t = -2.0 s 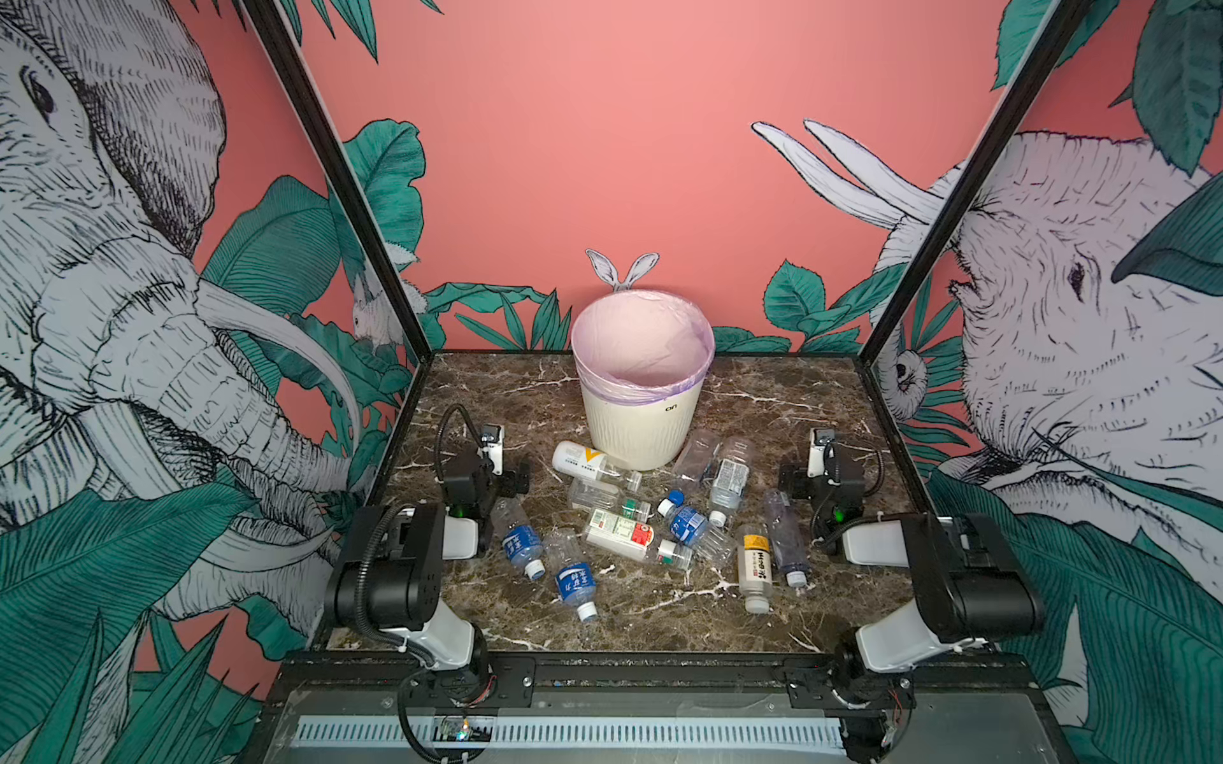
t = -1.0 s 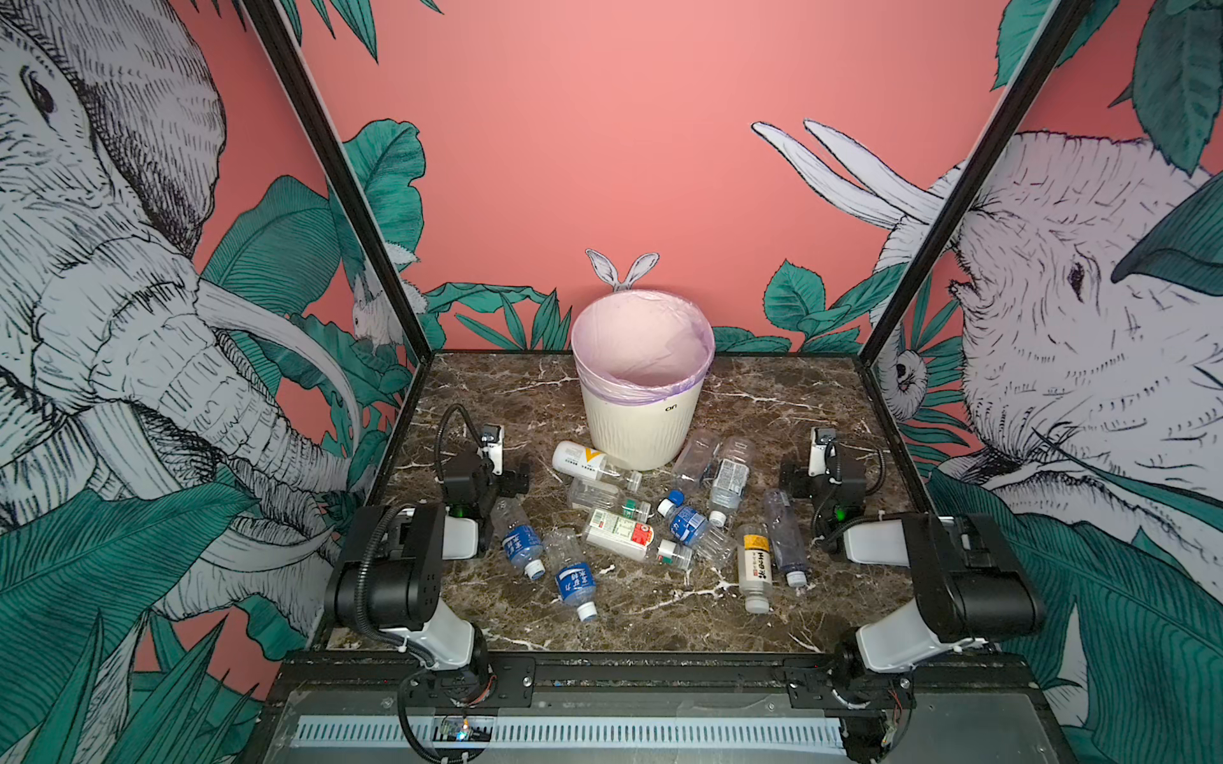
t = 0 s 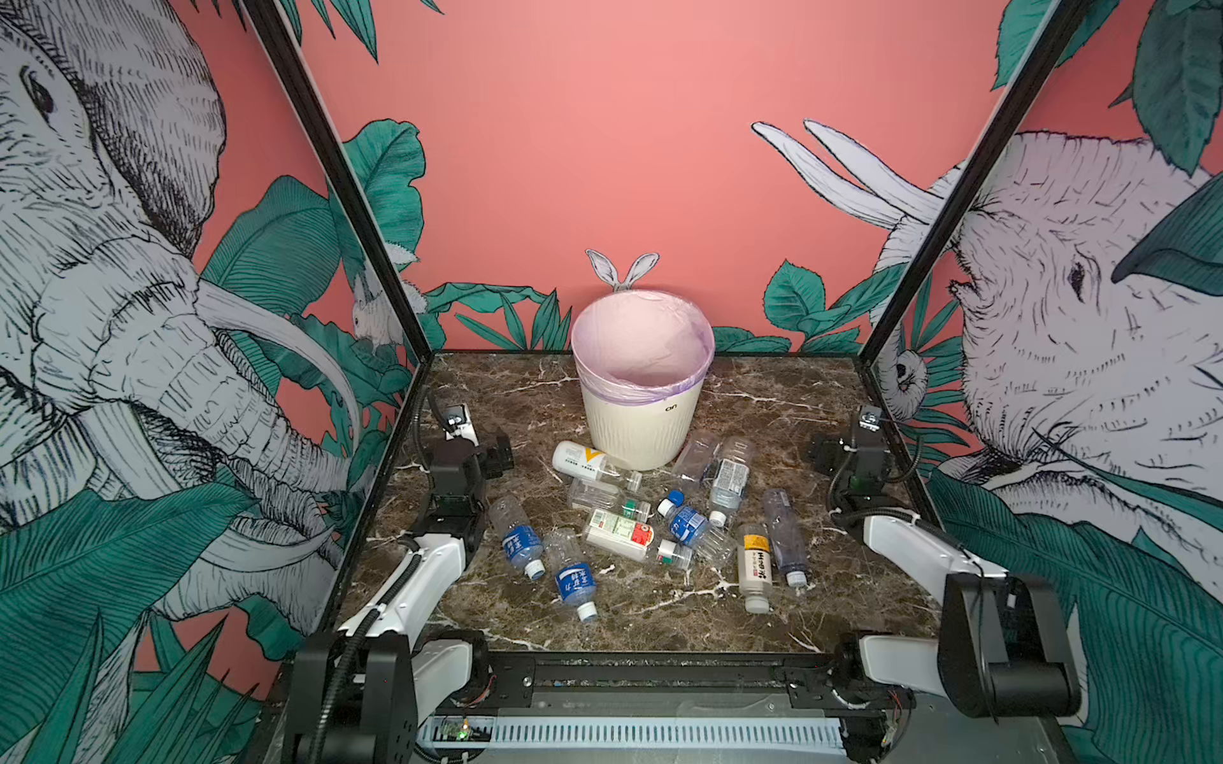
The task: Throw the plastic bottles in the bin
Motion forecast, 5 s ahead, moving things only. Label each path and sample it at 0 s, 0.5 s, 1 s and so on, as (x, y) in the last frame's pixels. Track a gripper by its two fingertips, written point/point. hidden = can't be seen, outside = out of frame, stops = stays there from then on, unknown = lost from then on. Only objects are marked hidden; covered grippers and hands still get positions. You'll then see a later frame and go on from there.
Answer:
clear unlabelled bottle: (785, 537) (785, 537) (785, 537) (785, 537) (785, 539) (787, 536) (793, 523) (784, 483) (732, 408) (646, 363) hidden
robot's left gripper: (448, 441)/(498, 431) (468, 457)/(515, 446) (501, 499)/(540, 493) (510, 494)/(548, 491) (511, 495)/(548, 492) (511, 495)/(548, 492) (511, 496)/(549, 493) (513, 493)/(550, 491) (513, 493)/(549, 491) (510, 493)/(550, 489) (515, 484)/(554, 479)
robot's right gripper: (822, 434)/(869, 450) (801, 459)/(850, 475) (773, 499)/(817, 506) (769, 518)/(804, 523) (767, 524)/(801, 528) (771, 525)/(794, 528) (782, 502)/(802, 504) (768, 488)/(786, 486) (716, 311)/(736, 308) (646, 303)/(693, 299) (706, 337)/(757, 331)

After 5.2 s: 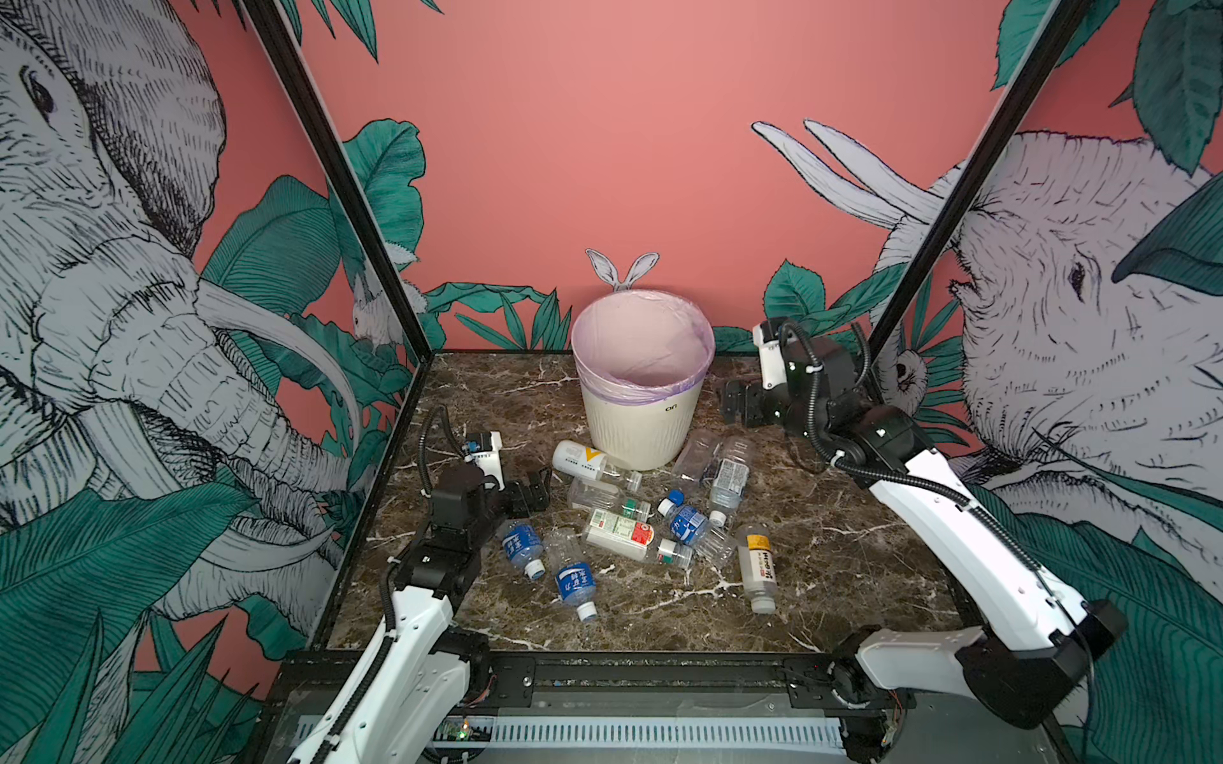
robot's left gripper: (505, 474)/(549, 468) (494, 512)/(537, 500) (492, 536)/(535, 521) (495, 539)/(535, 524) (496, 540)/(535, 525) (499, 540)/(534, 527) (503, 543)/(537, 532) (510, 536)/(545, 526) (512, 534)/(543, 527) (518, 528)/(540, 524) (511, 507)/(534, 505)
robot's right gripper: (714, 385)/(764, 378) (739, 467)/(788, 461) (766, 503)/(813, 508) stops

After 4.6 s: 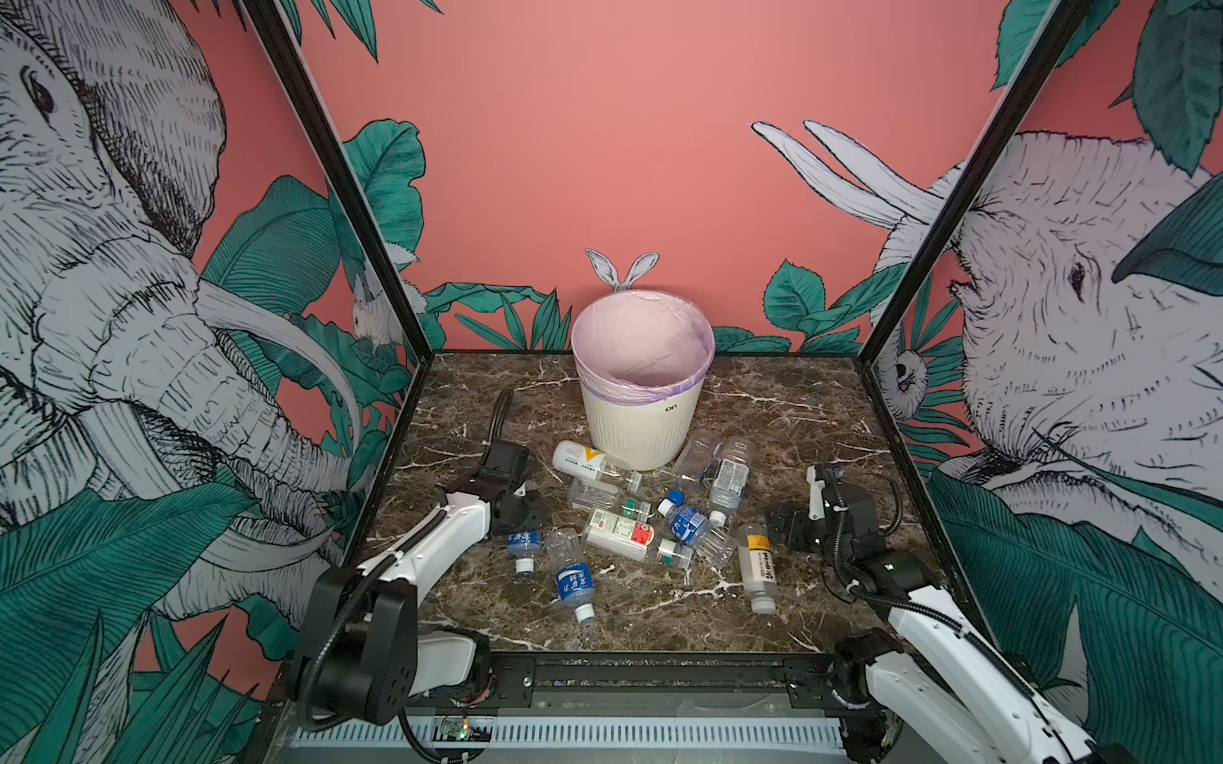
blue-label bottle: (524, 529) (521, 514) (524, 483) (603, 335) hidden hidden hidden hidden hidden hidden hidden
robot's left gripper: (516, 521)/(539, 517) (511, 503)/(534, 502) (519, 466)/(542, 467) (581, 269)/(616, 274) (592, 256)/(638, 260) (572, 297)/(620, 306) (552, 362)/(598, 375) (547, 437)/(590, 446) (538, 485)/(580, 490) (531, 518)/(573, 521) (527, 526)/(569, 528)
robot's right gripper: (768, 510)/(810, 517) (767, 510)/(810, 518) (767, 511)/(809, 519) (767, 511)/(809, 518) (767, 511)/(809, 518) (766, 511)/(809, 518) (766, 511)/(808, 518) (765, 513)/(807, 520) (759, 506)/(801, 514) (749, 529)/(795, 534) (742, 551)/(788, 554)

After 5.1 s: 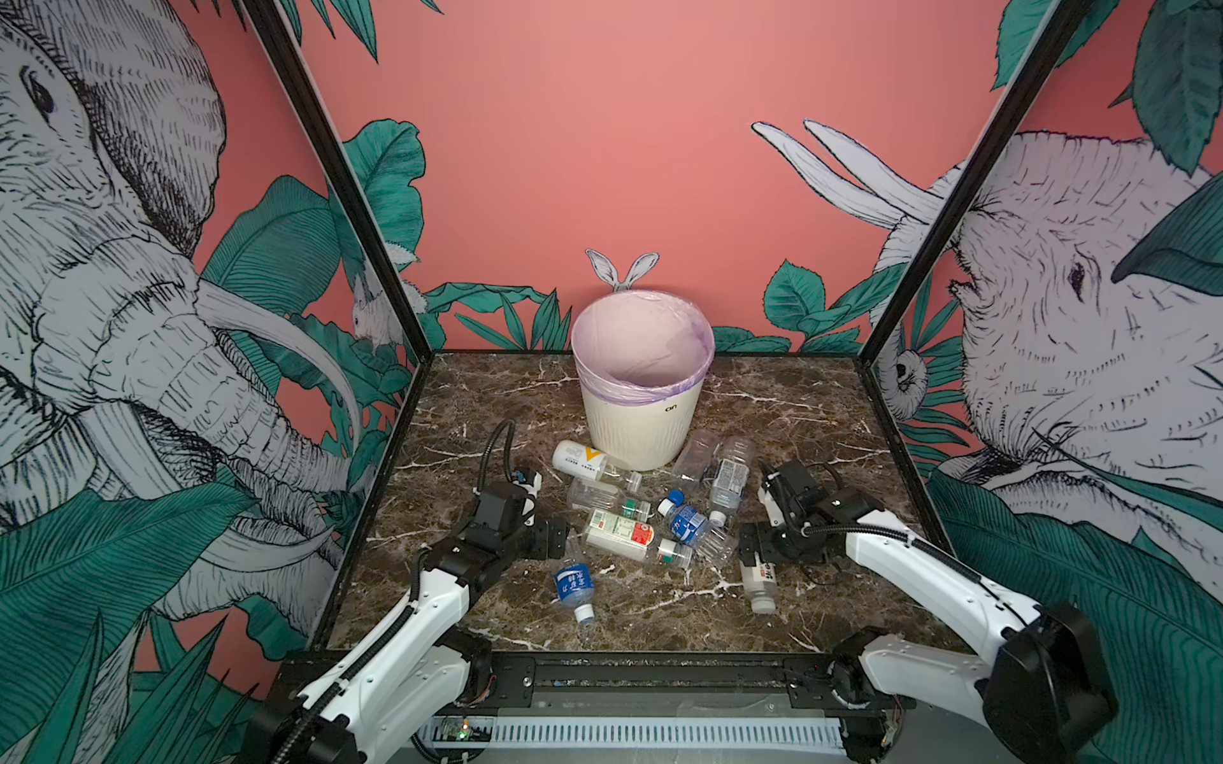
yellow-label bottle: (757, 567) (757, 567) (757, 567) (761, 567) (762, 562) (762, 550) (755, 485) (672, 324) (625, 353) hidden hidden
robot's right gripper: (739, 553)/(785, 555) (736, 565)/(777, 566) (736, 568)/(773, 569) (742, 568)/(771, 568) (743, 568)/(769, 568) (742, 542)/(766, 541) (752, 487)/(778, 484) (675, 271)/(713, 272) (643, 290)/(692, 287) (691, 343)/(740, 337) (730, 445)/(777, 437)

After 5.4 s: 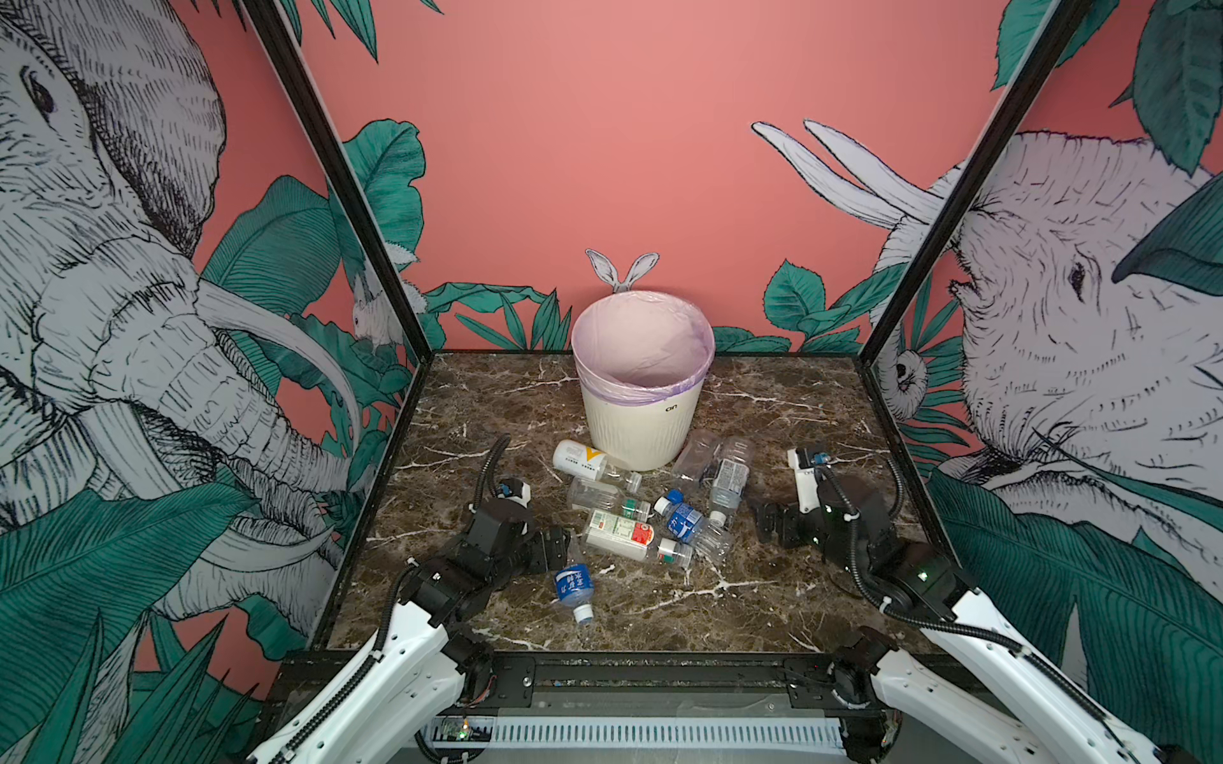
blue-label bottle: (571, 575) (571, 575) (571, 575) (571, 575) (569, 576) (568, 576) (565, 574) (551, 569) (551, 510) (599, 367) (645, 348)
robot's left gripper: (524, 542)/(568, 536) (530, 558)/(575, 545) (541, 569)/(585, 555) (552, 569)/(593, 556) (550, 573)/(589, 563) (558, 570)/(585, 563) (558, 568)/(582, 562) (543, 552)/(568, 548) (540, 516)/(564, 518) (597, 335)/(626, 344) (589, 266)/(640, 275)
robot's right gripper: (748, 498)/(795, 491) (756, 529)/(804, 527) (761, 541)/(808, 545) stops

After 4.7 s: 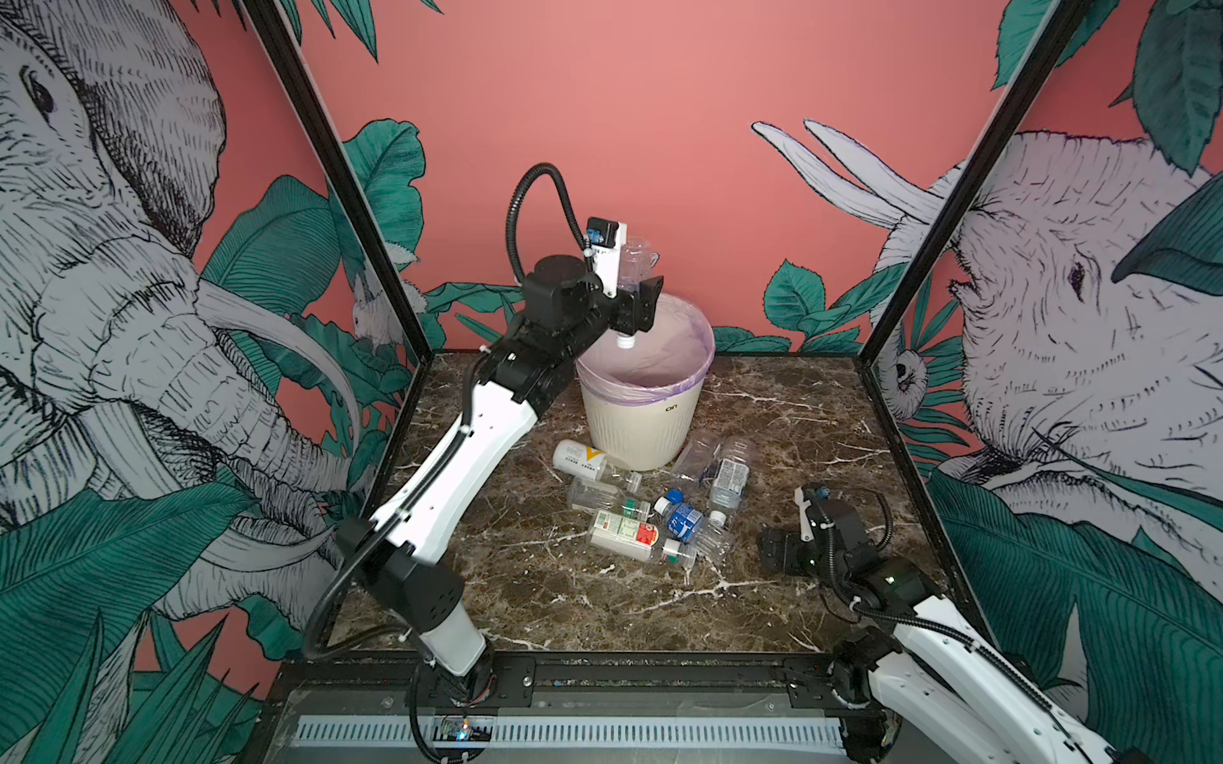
blue-label bottle: (634, 292) (650, 376) hidden hidden hidden hidden hidden hidden hidden hidden hidden
robot's left gripper: (611, 268)/(656, 279) (573, 262)/(628, 273) (543, 348)/(597, 360) (528, 427)/(578, 435) (518, 495)/(566, 498) (504, 522)/(551, 518) stops
robot's right gripper: (759, 538)/(805, 543) (758, 537)/(803, 542) (751, 537)/(794, 540) (736, 531)/(778, 526) (708, 530)/(746, 514) (661, 534)/(696, 505) (633, 541)/(663, 509) (622, 549)/(649, 518) (620, 556)/(645, 527) (616, 564)/(639, 537) (616, 576)/(639, 548)

